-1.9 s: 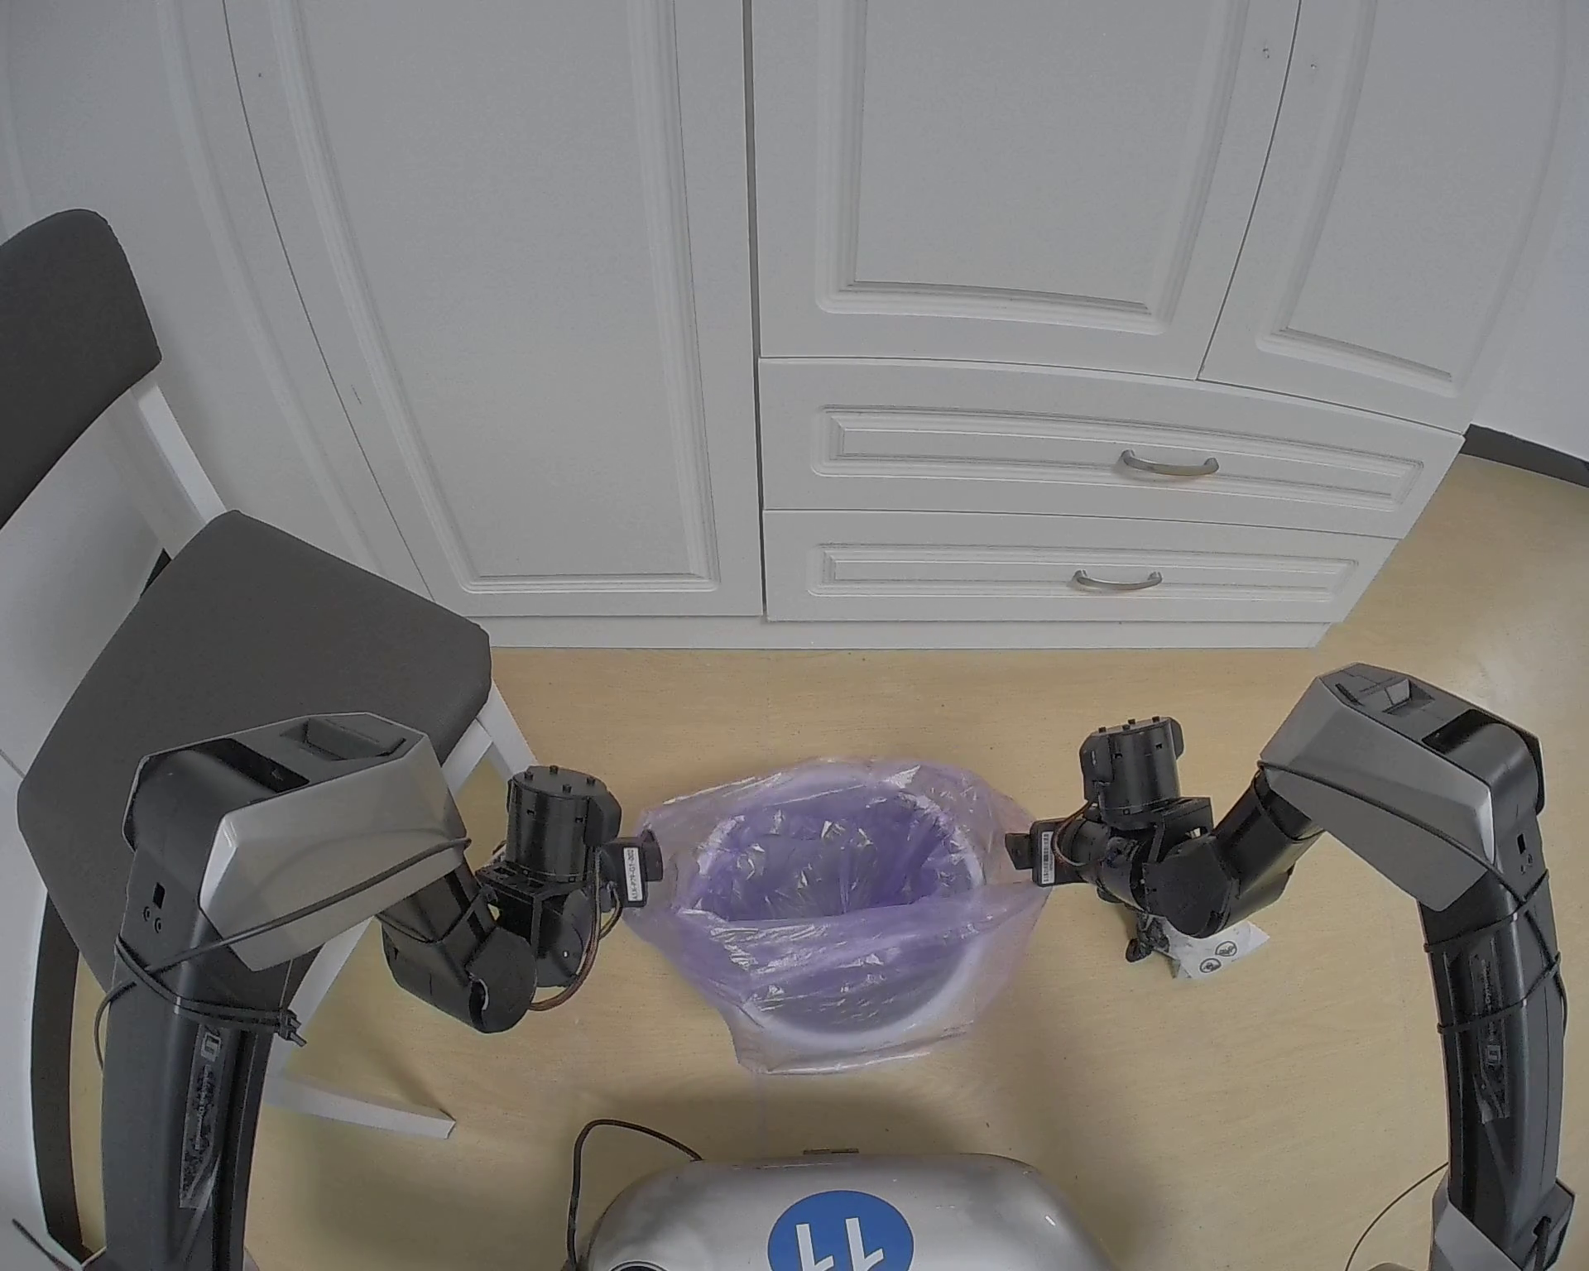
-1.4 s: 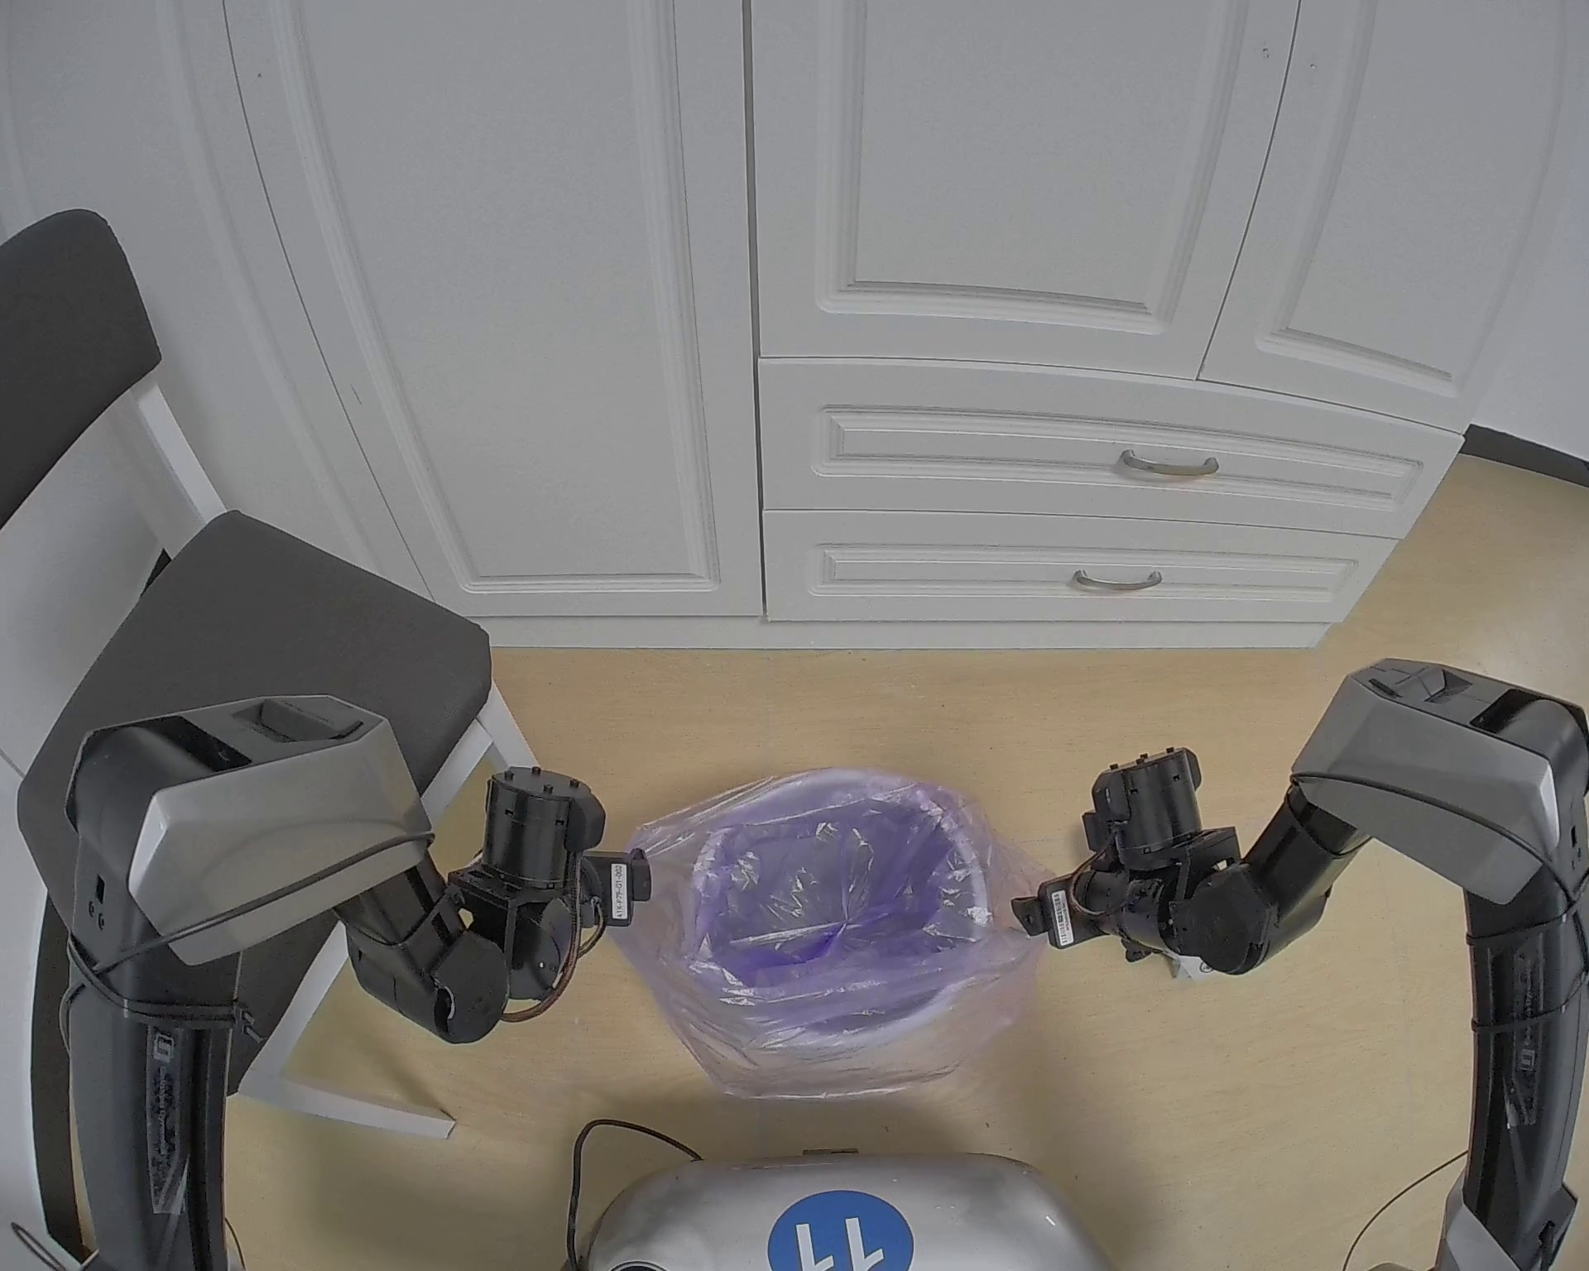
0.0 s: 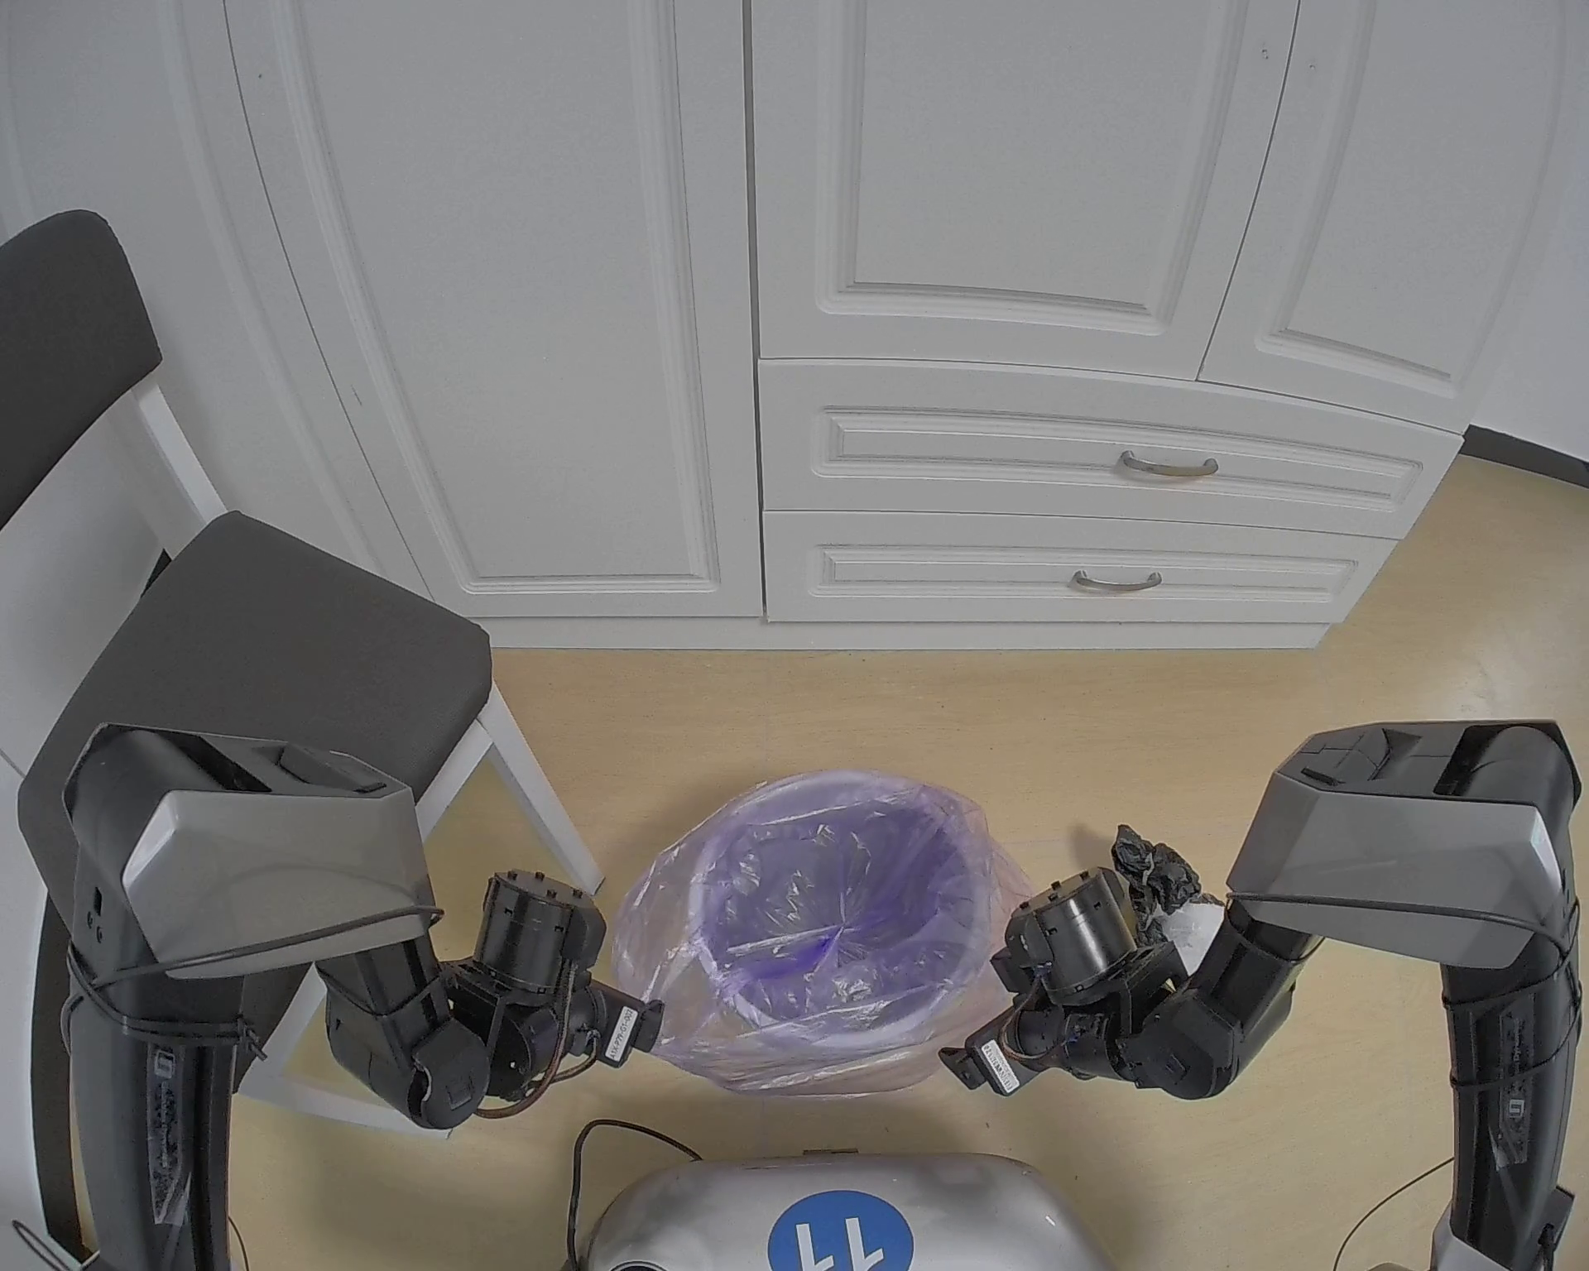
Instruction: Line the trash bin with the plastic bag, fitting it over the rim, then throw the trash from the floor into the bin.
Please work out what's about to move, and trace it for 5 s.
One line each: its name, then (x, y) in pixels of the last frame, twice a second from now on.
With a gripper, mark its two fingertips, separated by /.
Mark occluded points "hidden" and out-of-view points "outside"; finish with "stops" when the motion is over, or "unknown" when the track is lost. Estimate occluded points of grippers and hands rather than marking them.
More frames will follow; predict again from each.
purple plastic bag: (824, 936) (828, 926) (827, 924) (834, 919) (847, 906) (850, 906) (850, 909) (843, 919) stops
robot's left gripper: (546, 958)/(655, 1008) (529, 935)/(636, 970) (523, 924)/(630, 956) (531, 913)/(639, 946) (532, 913)/(640, 946) (532, 909)/(640, 942) (534, 895)/(643, 923) (536, 878)/(646, 896) stops
robot's right gripper: (949, 1051)/(1044, 983) (982, 1027)/(1075, 962) (987, 900)/(1089, 857) (928, 826)/(1031, 828) (926, 780)/(1020, 807) (933, 773)/(1026, 801) (965, 757)/(1051, 788) (964, 807)/(1049, 835) (1001, 805)/(1090, 825) (1037, 946)/(1116, 917) (997, 947)/(1081, 932)

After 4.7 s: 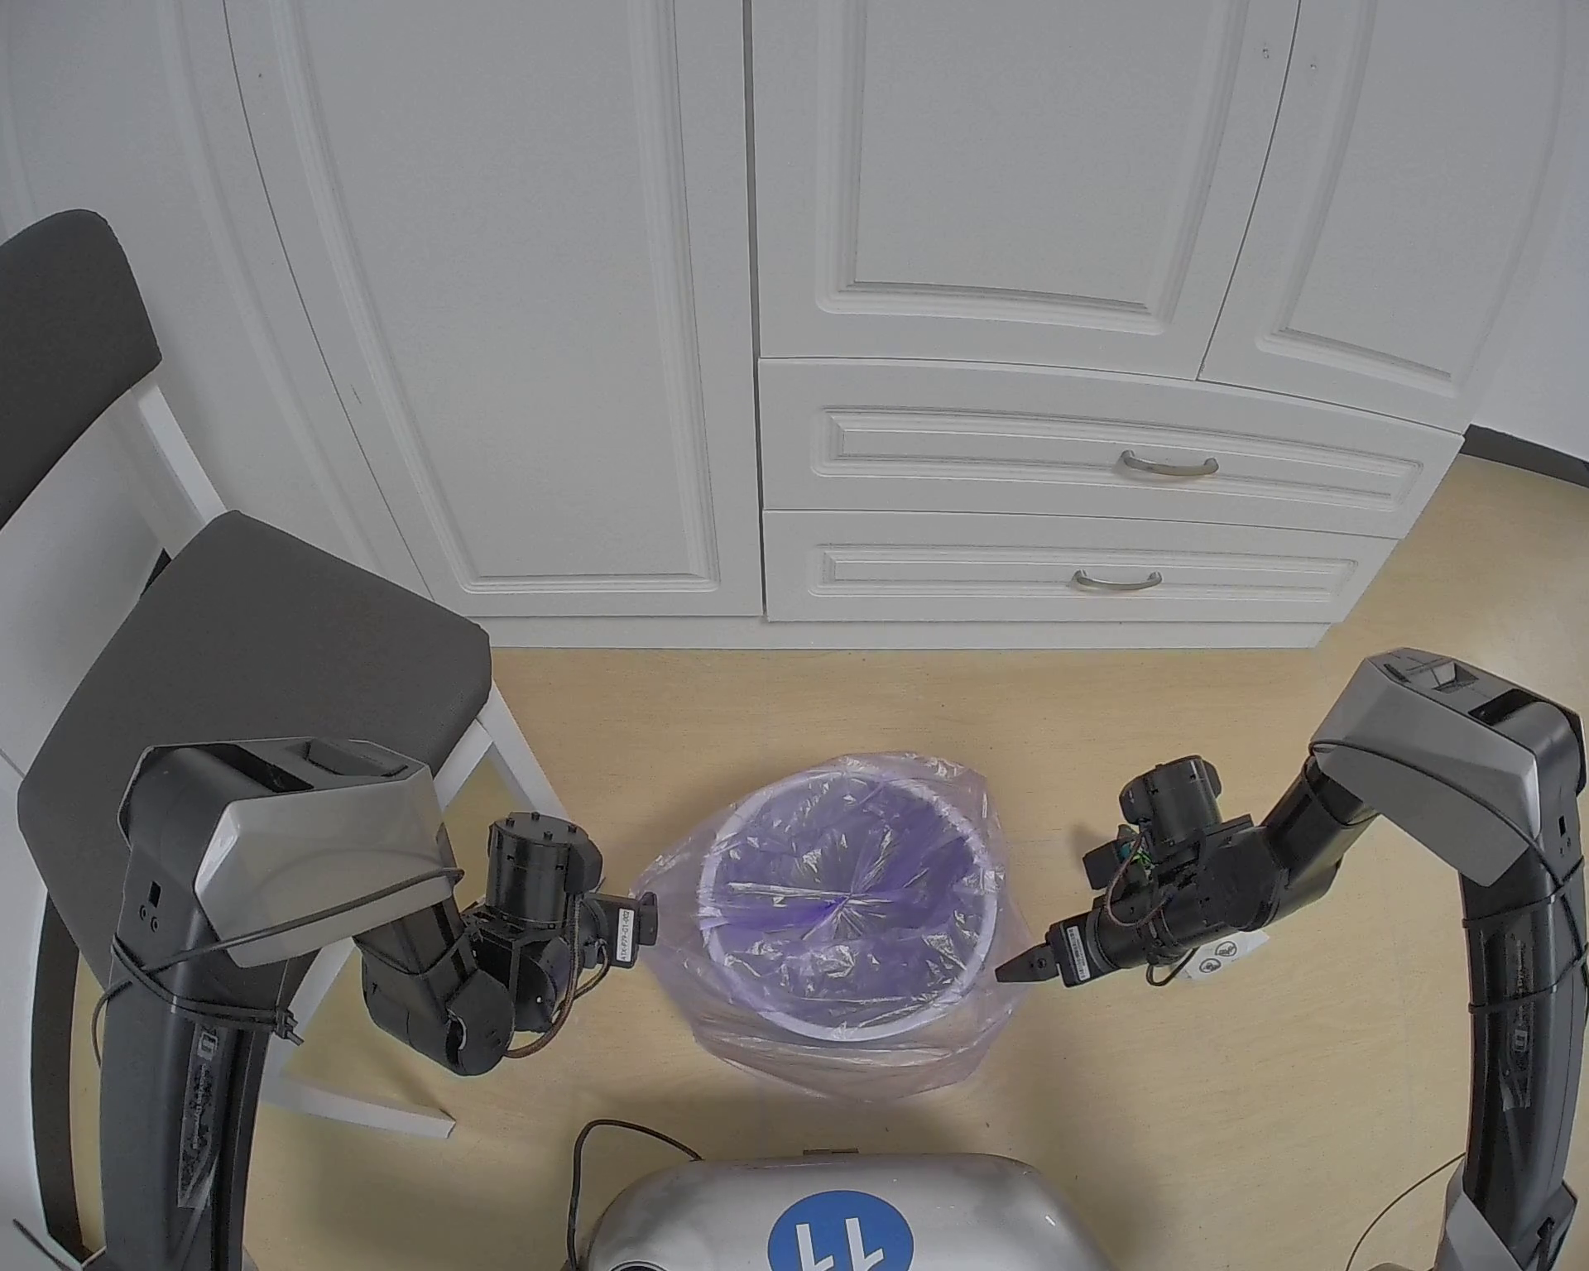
robot's left gripper: (539, 882)/(648, 900) (539, 873)/(650, 890) (542, 854)/(652, 868) (547, 850)/(657, 859) (540, 859)/(651, 872) (535, 861)/(647, 877) (530, 863)/(642, 882) (533, 864)/(644, 883) (539, 872)/(651, 893) (524, 910)/(637, 951) (500, 859)/(623, 908)
robot's right gripper: (1005, 973)/(1085, 945) (1014, 907)/(1101, 898) (974, 863)/(1060, 872) (963, 789)/(1043, 820) (1011, 851)/(1096, 864) (1054, 987)/(1117, 946) (1023, 966)/(1064, 912) (1024, 927)/(1069, 883) (1027, 935)/(1069, 885) (1052, 909)/(1095, 858) (1060, 781)/(1120, 733)

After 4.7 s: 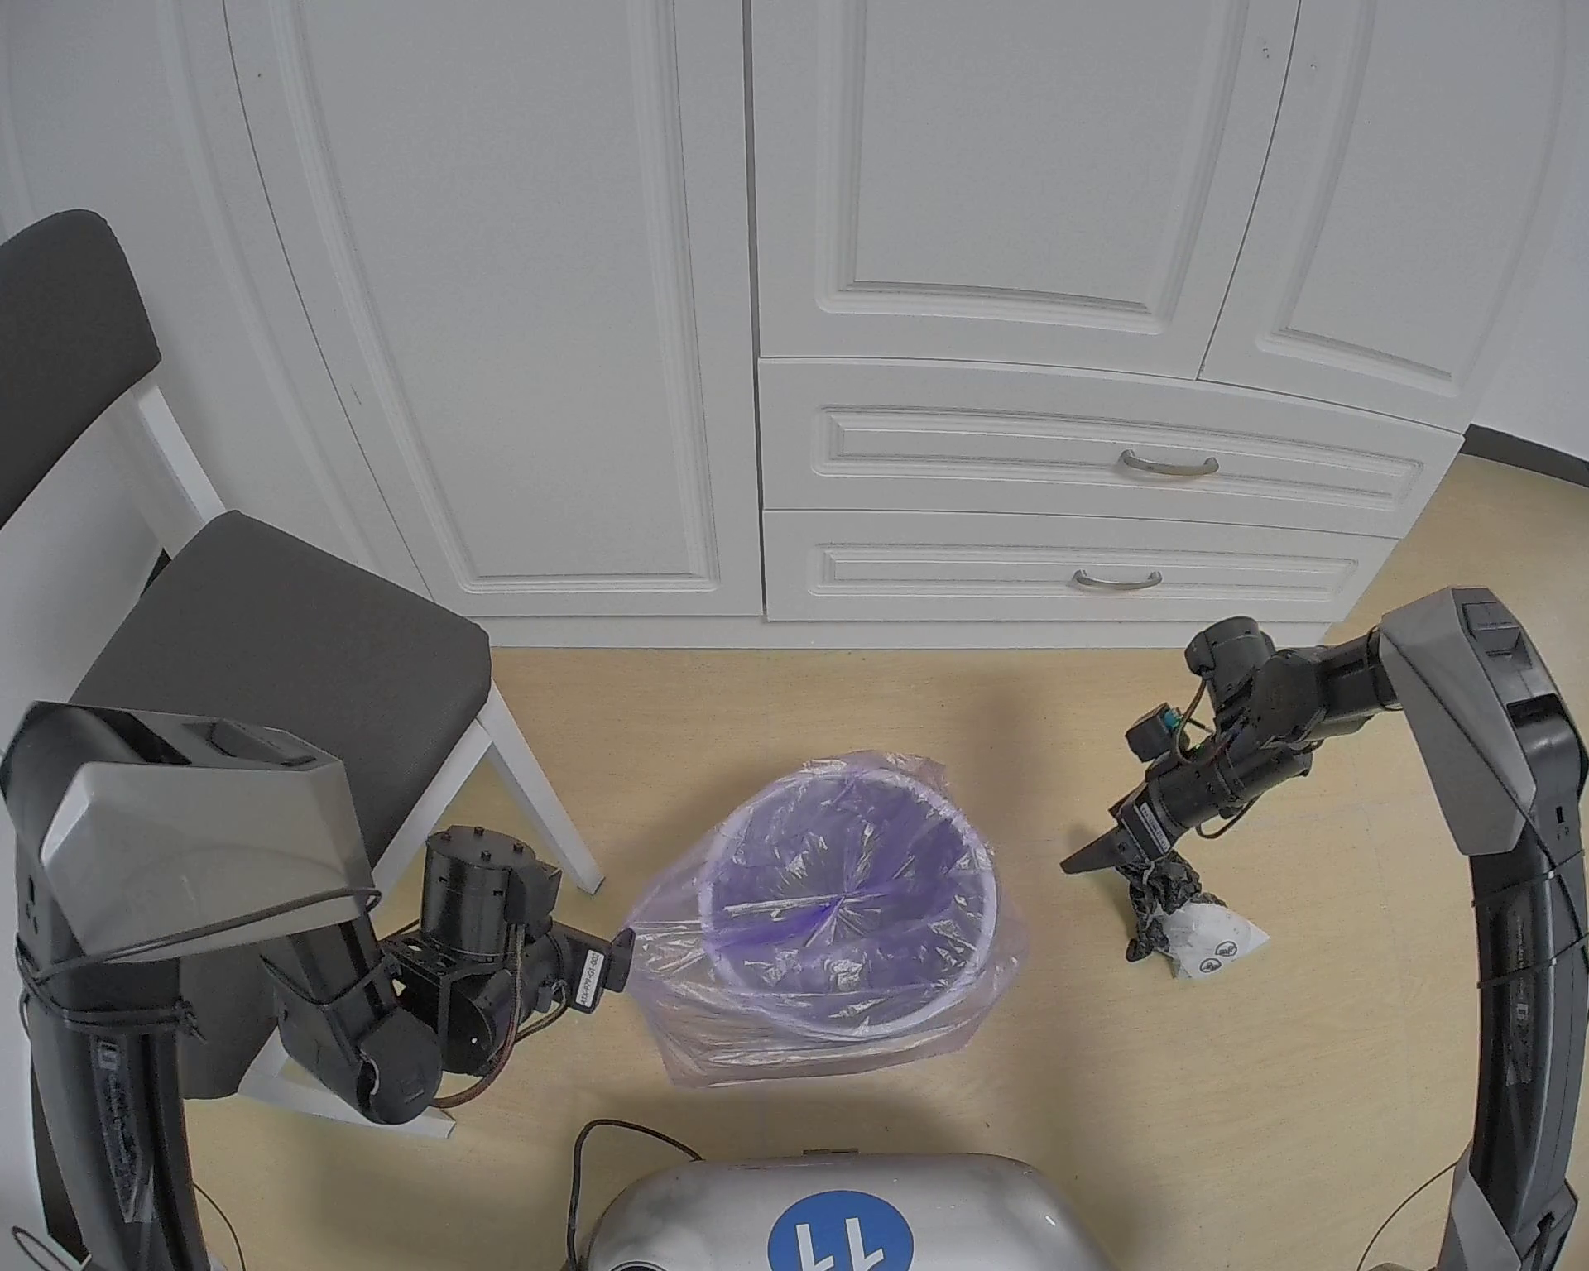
purple plastic bag: (827, 924) (829, 926) (832, 846) (826, 822) (824, 823) (824, 825) stops
round trash bin: (847, 906) (847, 901) (842, 827) (839, 796) stops
crumpled black and white wrapper: (1182, 909) (1182, 906) (1172, 844) (1167, 821) stops
robot's left gripper: (510, 892)/(626, 937) (503, 839)/(631, 891) (508, 793)/(644, 843) (522, 778)/(658, 822) (538, 753)/(671, 785) (541, 766)/(657, 769) (539, 810)/(644, 794) (543, 832)/(644, 817) (540, 817)/(648, 807) (569, 843)/(674, 836) (576, 844)/(675, 828)
robot's right gripper: (1066, 865)/(1112, 813) (1050, 756)/(1116, 705) (1025, 783)/(1096, 729) (988, 826)/(1059, 776) (966, 853)/(1040, 820) (974, 861)/(1047, 828) (980, 857)/(1053, 818) (974, 871)/(1045, 833) stops

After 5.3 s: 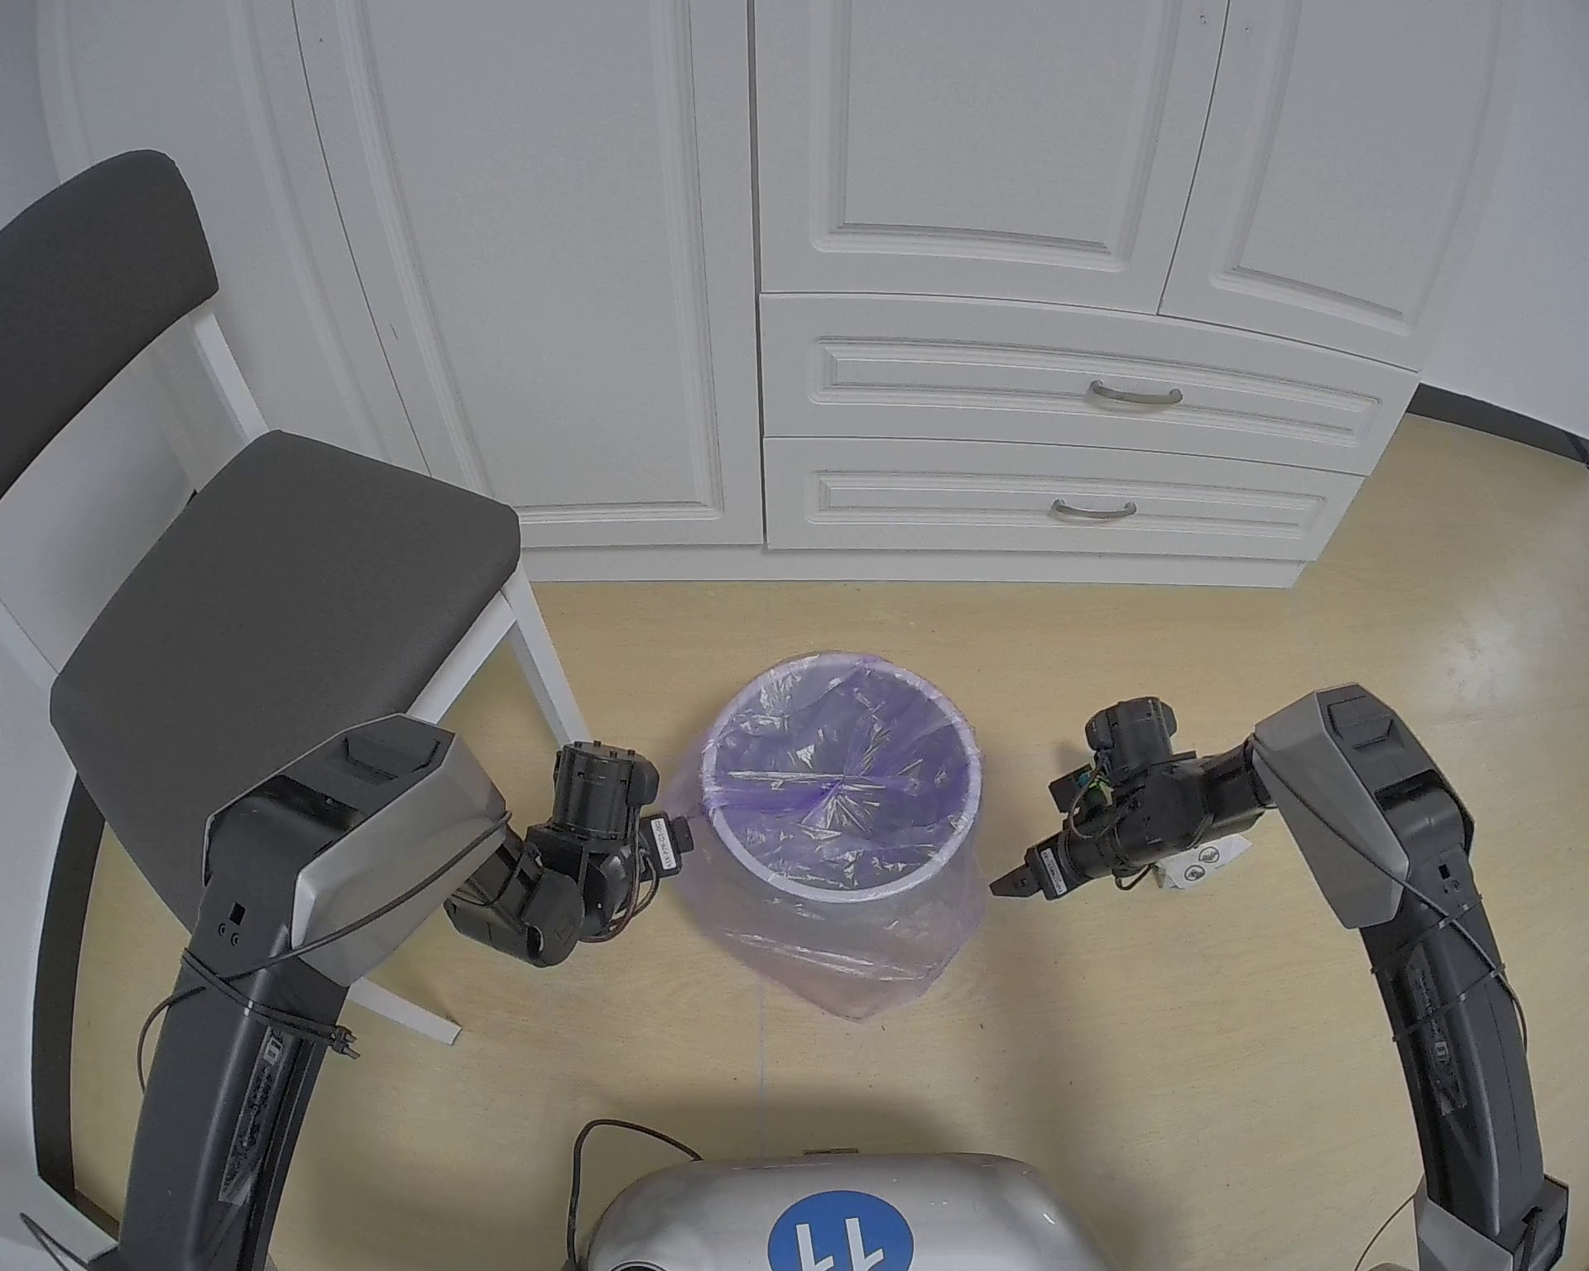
robot's left gripper: (581, 848)/(678, 826) (571, 845)/(683, 841) (663, 818)/(777, 782) (694, 837)/(801, 788) (717, 842)/(821, 790) (710, 912)/(815, 869) (685, 921)/(794, 884) (695, 881)/(807, 835) (691, 810)/(815, 760) (465, 558)/(610, 528) (163, 451)/(294, 404)
robot's right gripper: (997, 886)/(1067, 847) (1012, 853)/(1081, 810) (930, 919)/(1005, 879) (874, 994)/(949, 940) (869, 1006)/(941, 942) (884, 1007)/(952, 937) (915, 976)/(981, 904) (927, 928)/(996, 857) (932, 890)/(1005, 824) (1070, 755)/(1154, 711) (1233, 673)/(1326, 653)

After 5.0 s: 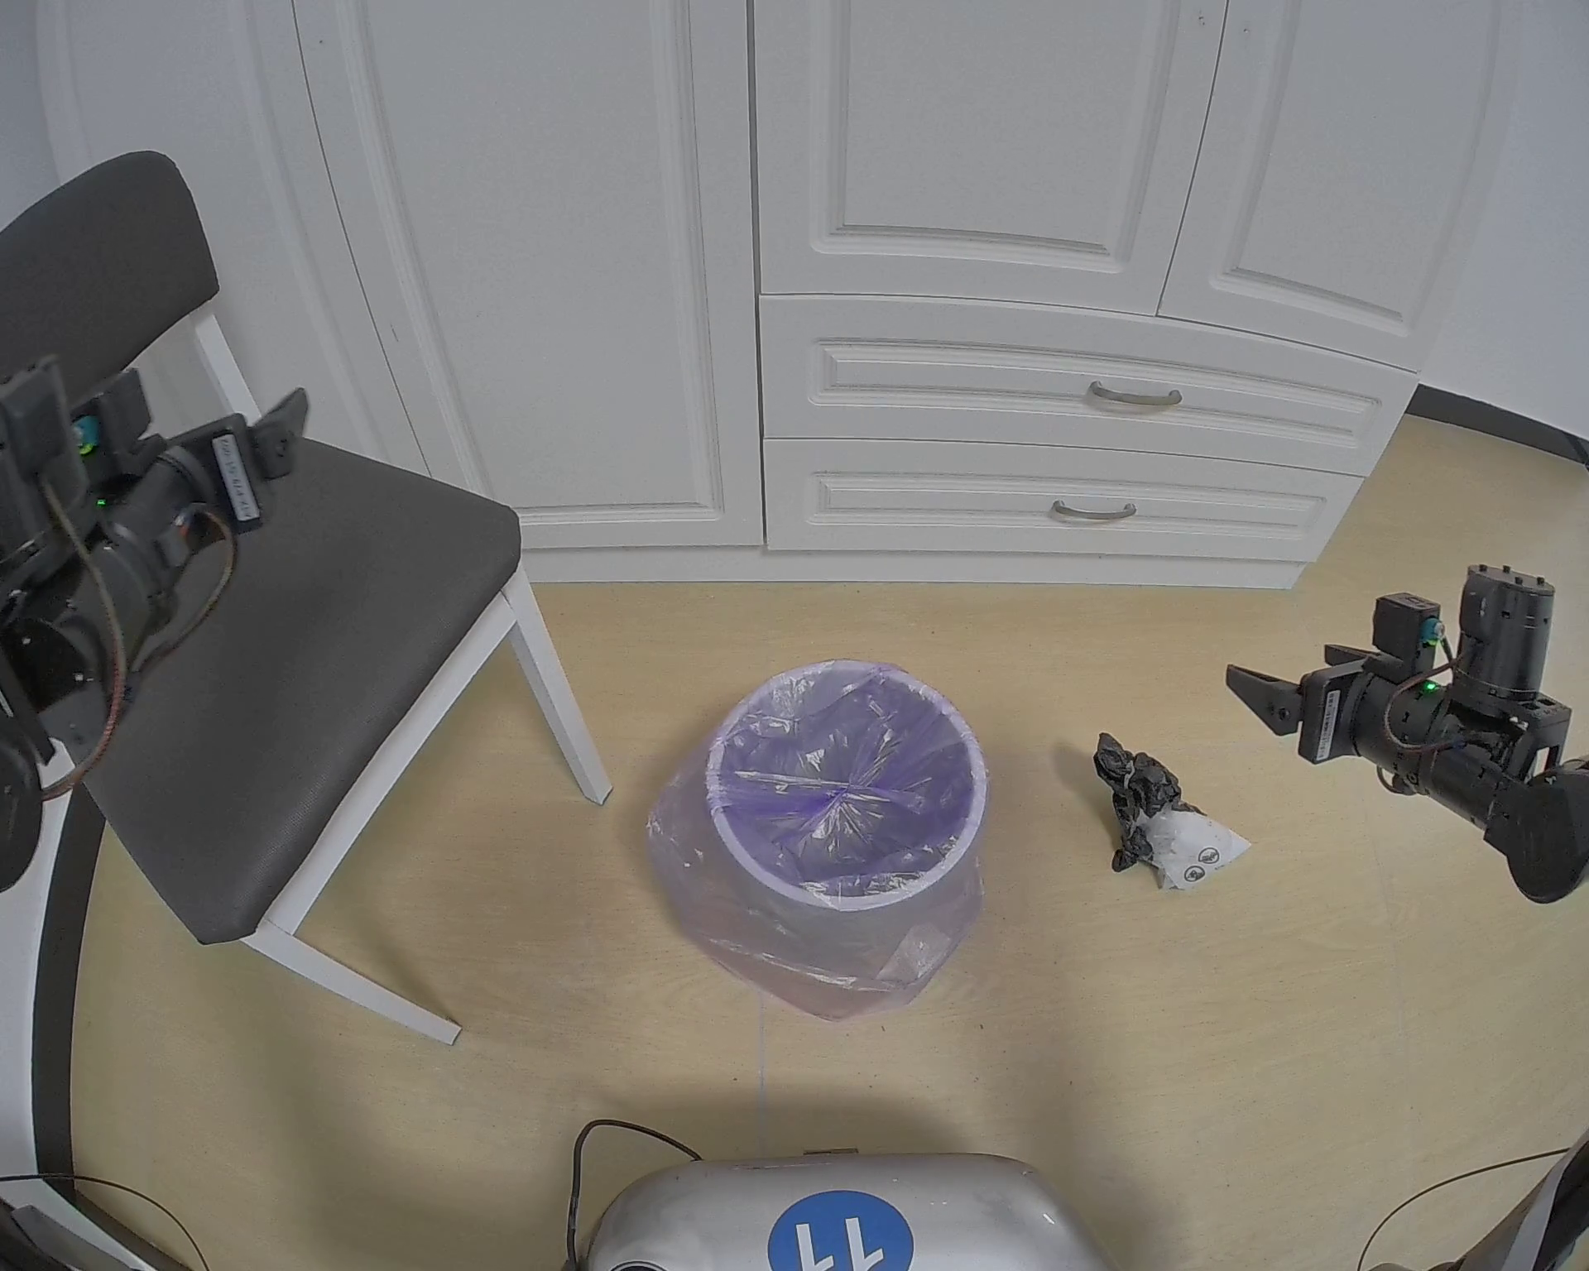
robot's left gripper: (163, 451)/(294, 404) (59, 458)/(187, 414) (40, 425)/(167, 383) (49, 419)/(174, 381) (31, 410)/(152, 374) (37, 413)/(159, 380) (39, 415)/(162, 384) (39, 420)/(164, 396) (23, 402)/(165, 418) outside/(125, 408) outside/(120, 401)
robot's right gripper: (1233, 673)/(1326, 653) (1278, 636)/(1379, 623) (1259, 654)/(1360, 635) (1250, 692)/(1347, 669) (1229, 763)/(1316, 760) (1188, 762)/(1269, 773) (1171, 720)/(1256, 732) (1131, 663)/(1210, 681) (1102, 739)/(1172, 760) (1102, 785)/(1171, 805) (1113, 809)/(1171, 825)

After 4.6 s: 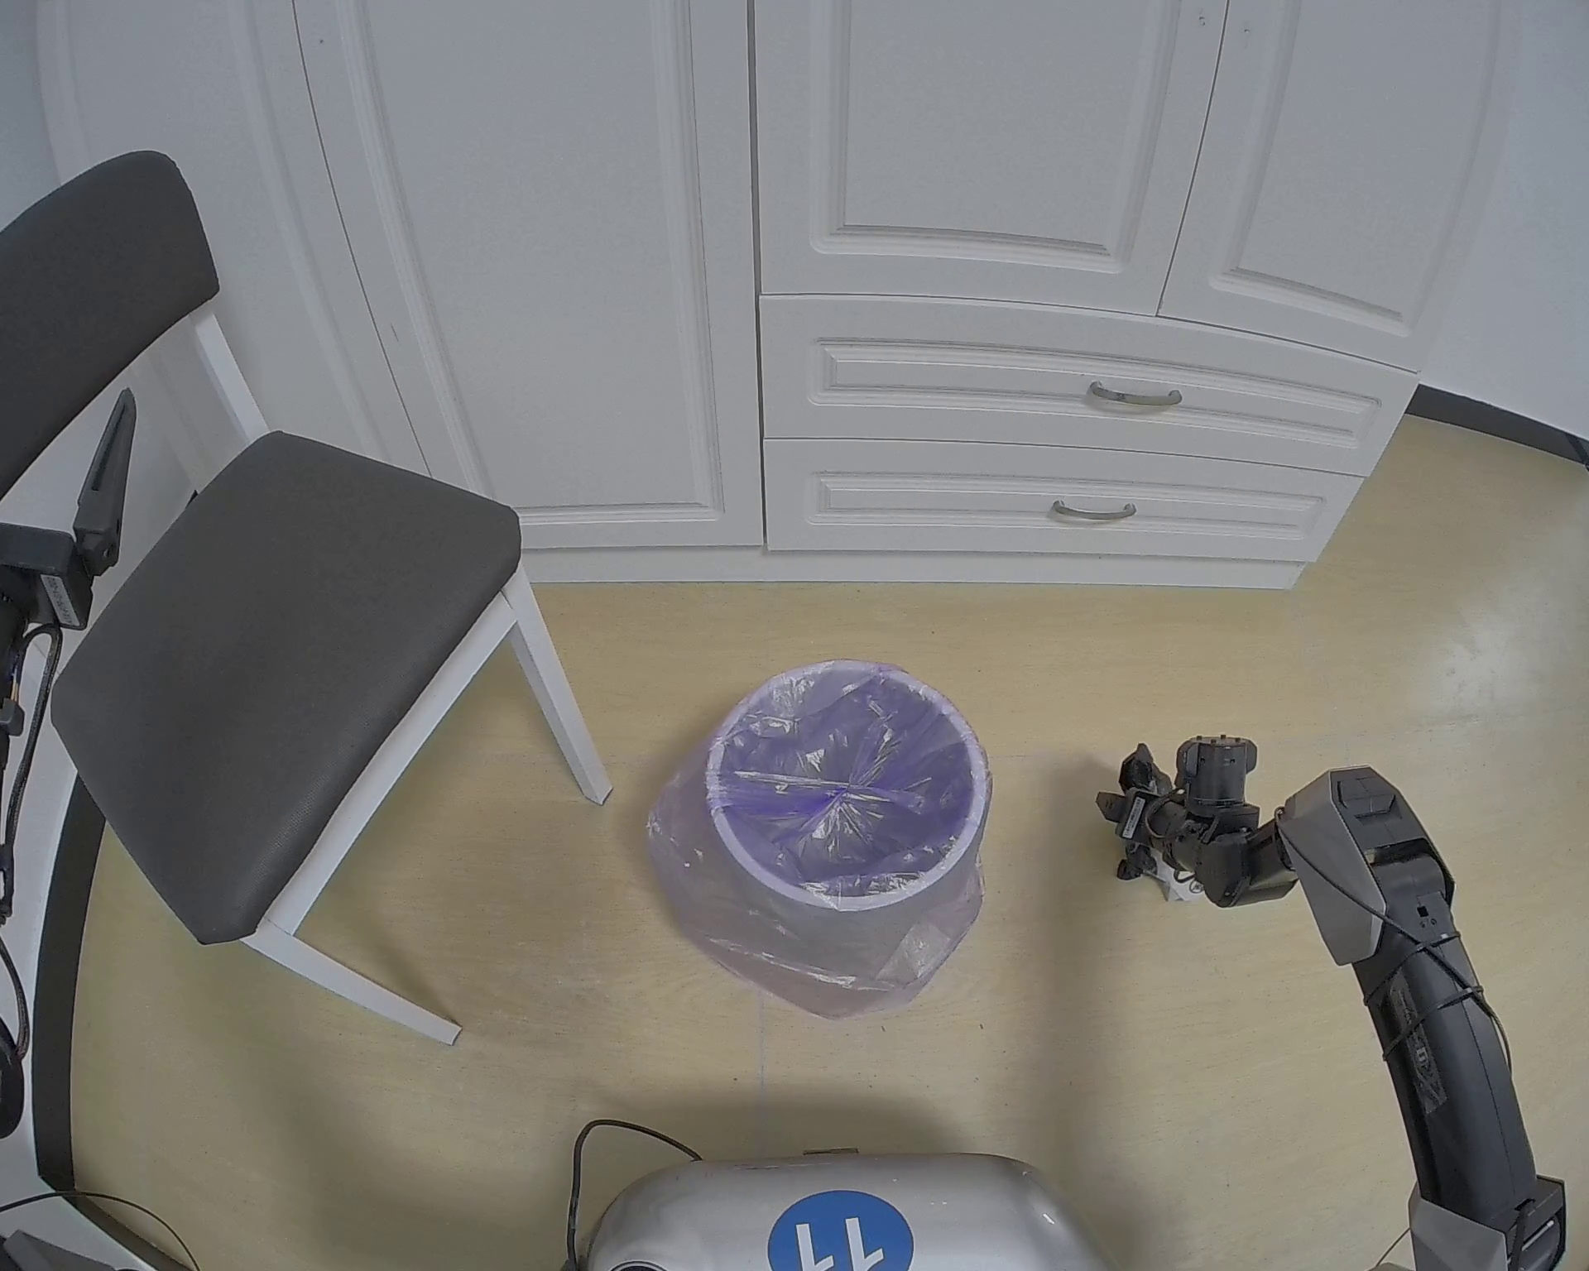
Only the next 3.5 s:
crumpled black and white wrapper: (1169, 832) (1167, 834) (1159, 846) (1157, 849) (1148, 822) (1140, 725) (1004, 699) (869, 673)
robot's left gripper: outside/(123, 406) outside/(120, 400) outside/(115, 390) outside/(114, 365) outside/(116, 366) outside/(104, 383) outside/(73, 433) outside/(63, 442)
robot's right gripper: (1104, 798)/(1174, 817) (1126, 814)/(1158, 823) (1138, 837)/(1143, 838) (1139, 852)/(1144, 853) (1139, 800)/(1145, 800) (1129, 689)/(1135, 687) (1017, 625)/(1026, 623) (885, 604)/(890, 608)

